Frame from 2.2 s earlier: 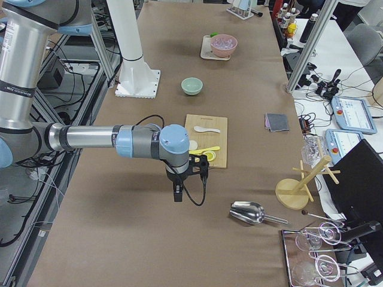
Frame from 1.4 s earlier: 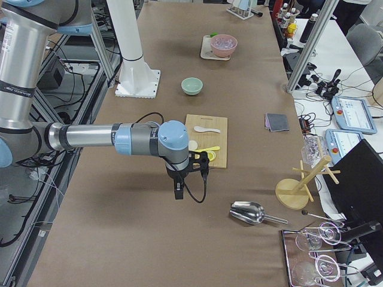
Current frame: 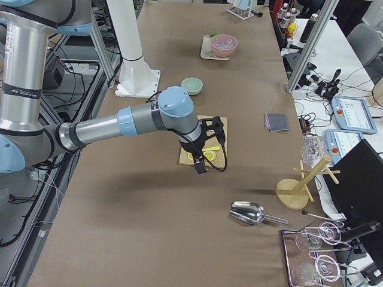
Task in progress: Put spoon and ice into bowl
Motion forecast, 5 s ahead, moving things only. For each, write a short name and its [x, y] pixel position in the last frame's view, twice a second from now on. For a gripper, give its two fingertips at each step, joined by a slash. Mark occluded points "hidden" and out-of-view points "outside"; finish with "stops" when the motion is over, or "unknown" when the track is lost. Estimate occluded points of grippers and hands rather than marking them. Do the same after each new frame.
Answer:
left gripper: [202, 173]/[202, 171] [211, 159]/[210, 156] [216, 146]/[216, 144] [216, 141]/[216, 139] stops
right gripper: outside outside [229, 18]/[231, 18] [228, 33]/[230, 33] [228, 37]/[229, 36] [227, 40]/[229, 40] stops

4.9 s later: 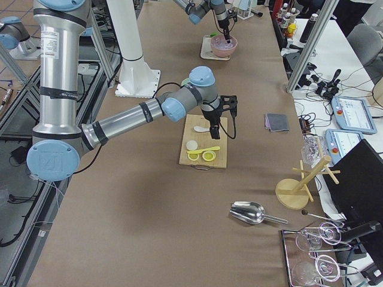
left gripper: [216, 139]/[215, 137] [216, 140]/[215, 137] [216, 140]/[215, 138] [216, 140]/[215, 137] [217, 139]/[215, 136] [218, 138]/[214, 135] [219, 135]/[215, 133] [220, 134]/[215, 132] [218, 131]/[214, 129] [216, 128]/[212, 126] [214, 125]/[210, 123]
right gripper: [228, 43]/[230, 42] [229, 42]/[231, 42] [230, 42]/[232, 41] [230, 39]/[232, 38] [215, 52]/[217, 51] [199, 65]/[201, 65] [190, 76]/[192, 76] [189, 77]/[191, 76] [193, 68]/[195, 66] [208, 42]/[210, 41] [227, 14]/[229, 13]

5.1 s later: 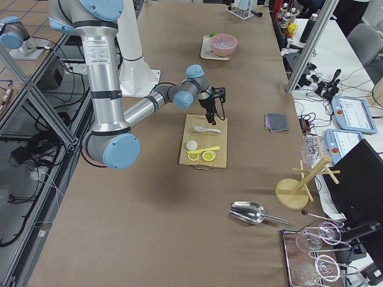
white spoon: [206, 130] [206, 130] [207, 128] [209, 124] [210, 119] [209, 112] [204, 102] [199, 93] [196, 88] stops
left gripper: [214, 125]/[210, 123] [213, 131]/[209, 128] [212, 134]/[208, 132] [212, 131]/[209, 128] [213, 127]/[210, 124] [211, 120]/[209, 117] [206, 107]/[204, 105] [201, 95]/[199, 93] [198, 87]/[195, 85] [197, 86]/[192, 83] [204, 88]/[198, 84]

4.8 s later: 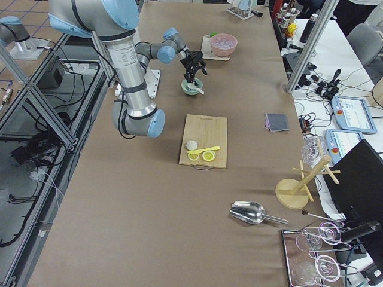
left gripper: [197, 85]/[191, 82] [212, 91]/[207, 86] [222, 105]/[218, 100] [216, 145]/[214, 139] [210, 185]/[209, 179] [205, 210]/[205, 204] [200, 211]/[200, 206] [196, 212]/[196, 207] [196, 209]/[196, 204] [197, 206]/[197, 202] [197, 204]/[197, 200]

